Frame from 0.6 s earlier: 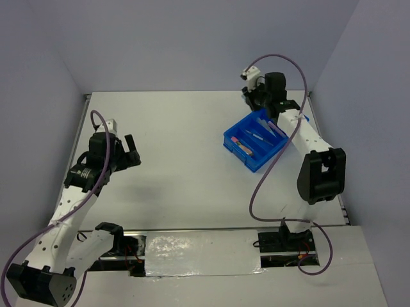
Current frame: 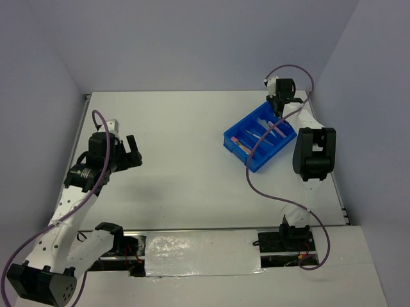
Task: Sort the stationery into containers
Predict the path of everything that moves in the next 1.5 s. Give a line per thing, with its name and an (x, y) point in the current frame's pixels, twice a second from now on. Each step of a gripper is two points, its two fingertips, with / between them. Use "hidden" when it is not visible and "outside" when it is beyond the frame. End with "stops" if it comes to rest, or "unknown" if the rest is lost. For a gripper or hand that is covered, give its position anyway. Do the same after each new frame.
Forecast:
robot's left gripper: (118, 160)/(140, 156) (114, 160)/(136, 155) (85, 143)/(110, 132) (57, 167)/(85, 153)
robot's right gripper: (281, 112)/(286, 109) (273, 113)/(290, 108) (287, 136)/(313, 134) (289, 166)/(316, 163)

